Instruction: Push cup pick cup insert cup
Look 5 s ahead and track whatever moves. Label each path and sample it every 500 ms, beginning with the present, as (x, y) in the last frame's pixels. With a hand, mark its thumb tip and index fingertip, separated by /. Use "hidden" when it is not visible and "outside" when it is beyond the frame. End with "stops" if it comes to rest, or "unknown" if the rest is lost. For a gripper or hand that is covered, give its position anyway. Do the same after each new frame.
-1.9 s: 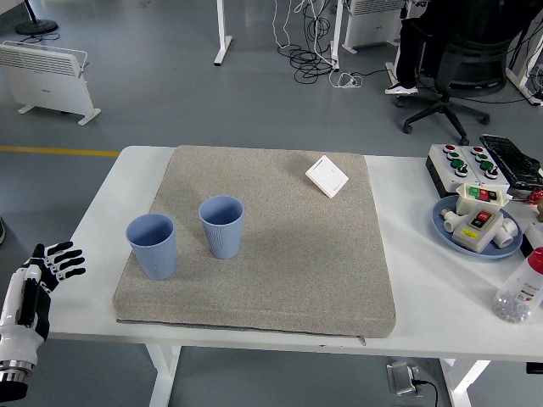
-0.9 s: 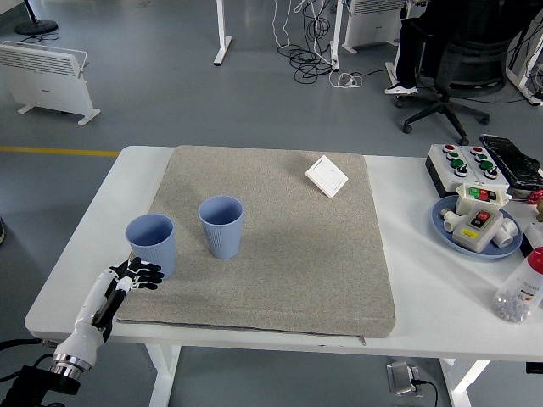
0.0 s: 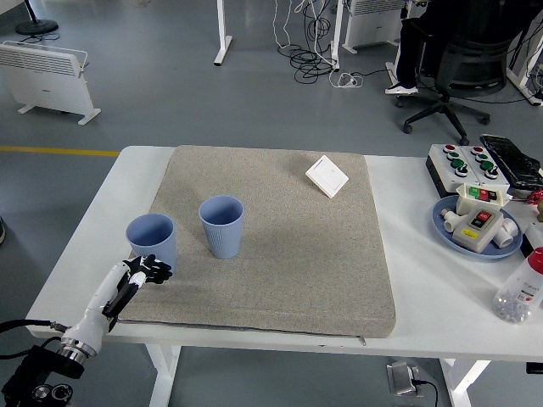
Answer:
blue ribbed cup: (153, 245) (153, 244) (153, 242) (155, 237) (158, 231) (160, 227) (160, 223) (161, 219) (163, 216) (164, 213) (165, 209)
white and black robot hand: (152, 256)/(170, 267) (156, 256)/(173, 268) (157, 254)/(172, 266) (158, 248)/(174, 261) (163, 241)/(179, 254) (170, 238)/(184, 251) (170, 233)/(182, 246) (171, 229)/(182, 243) (175, 228)/(184, 242) (175, 222)/(184, 236) (176, 215)/(186, 229)

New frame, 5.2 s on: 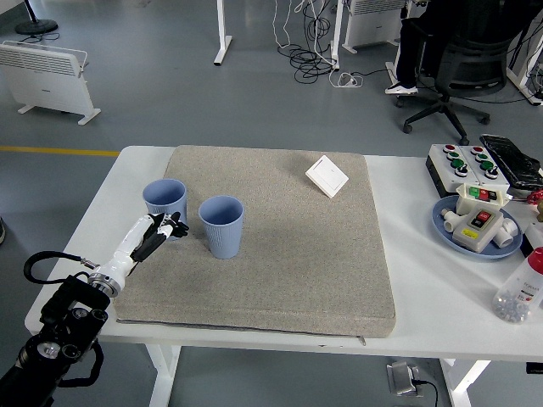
white and black robot hand: (177, 214)/(187, 228) (171, 213)/(182, 227) (175, 212)/(187, 226) (168, 207)/(180, 221) (152, 186)/(166, 198) (191, 172)/(193, 160) (229, 199)/(230, 161) (244, 243)/(255, 191) (230, 249)/(248, 204) (222, 243)/(243, 207) (227, 241)/(249, 206)

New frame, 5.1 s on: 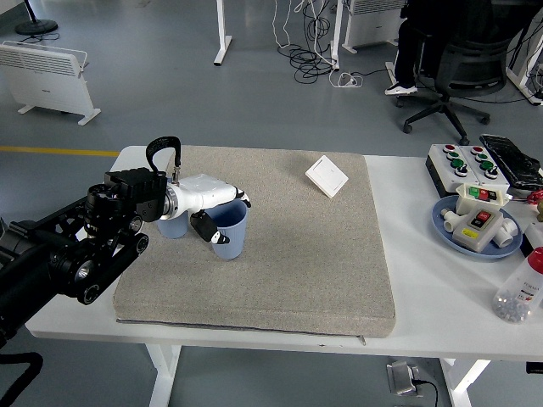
blue ribbed cup: (226, 227) (224, 204) (182, 140) (165, 155) (162, 165) (161, 169) (163, 174) (166, 194) (167, 198) stops
white and black robot hand: (228, 241)/(250, 206) (227, 218)/(248, 181) (187, 154)/(203, 114) (171, 167)/(184, 129) (168, 177)/(181, 139) (167, 180)/(180, 144) (169, 185)/(182, 148) (174, 190)/(182, 153) (179, 159)/(173, 122) (98, 120)/(110, 122) (42, 130)/(69, 127)

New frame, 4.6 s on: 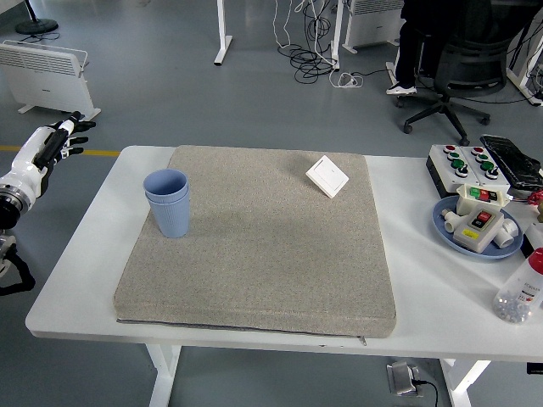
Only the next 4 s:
white and black robot hand: (77, 113)/(95, 124) (33, 134)/(63, 127) (38, 178)/(66, 171) (45, 215)/(72, 206) (51, 214)/(78, 206) (52, 212)/(79, 204) (54, 210)/(80, 202) (57, 210)/(82, 201) (62, 210)/(87, 203)

